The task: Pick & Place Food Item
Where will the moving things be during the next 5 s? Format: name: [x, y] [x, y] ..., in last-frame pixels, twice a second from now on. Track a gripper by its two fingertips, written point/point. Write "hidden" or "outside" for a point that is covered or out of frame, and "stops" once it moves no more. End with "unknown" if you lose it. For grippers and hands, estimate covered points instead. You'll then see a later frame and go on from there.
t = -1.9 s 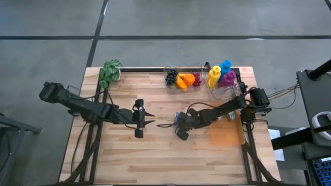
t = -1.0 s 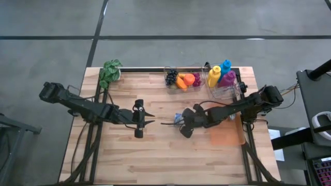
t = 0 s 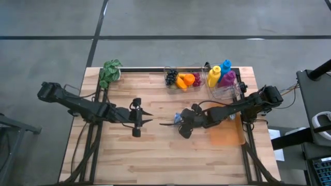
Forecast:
robot's left gripper: [153, 115]/[153, 120] [146, 115]/[146, 119] [144, 114]/[144, 118] [144, 115]/[143, 119] stops
robot's right gripper: [180, 123]/[183, 118] [180, 123]/[183, 117] [180, 123]/[183, 117] [179, 120]/[183, 115] [174, 121]/[179, 116] stops

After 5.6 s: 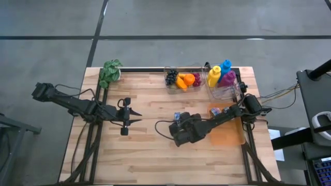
blue tuna can: [178, 118] [178, 118] [178, 118] [178, 118] [177, 118] [177, 117] [178, 117] [178, 117] [180, 120] [192, 123] [213, 125]
robot's right gripper: [174, 120]/[185, 116] [174, 120]/[184, 116] [173, 120]/[183, 116] [173, 120]/[183, 116] [173, 120]/[182, 116] [175, 119]/[180, 116] [176, 119]/[179, 117] [177, 119]/[180, 117] [177, 120]/[180, 119] [187, 127]/[190, 124] [212, 127]/[215, 125]

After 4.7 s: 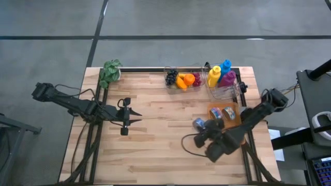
blue tuna can: [200, 125] [221, 125] [221, 127] [219, 129] stops
robot's right gripper: [196, 127]/[199, 125] [217, 127]/[221, 126] [217, 130]/[221, 128] [217, 131]/[221, 130] [214, 131]/[221, 128] [211, 124]/[216, 121] [209, 123]/[209, 123] [209, 129]/[209, 129] [212, 152]/[212, 152] [215, 140]/[215, 140] [219, 132]/[219, 132]

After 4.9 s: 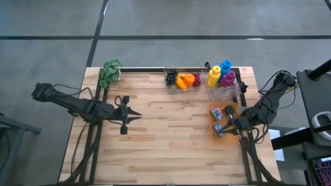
robot's left gripper: [142, 115]/[142, 118] [132, 111]/[132, 111] [123, 107]/[123, 107] [122, 107]/[122, 107] [125, 110]/[125, 110] [127, 112]/[127, 112] [129, 113]/[129, 113] stops
robot's right gripper: [218, 133]/[218, 133] [224, 126]/[224, 126] [229, 120]/[229, 120] [226, 120]/[226, 120] [221, 125]/[221, 125] [218, 128]/[218, 128] stops

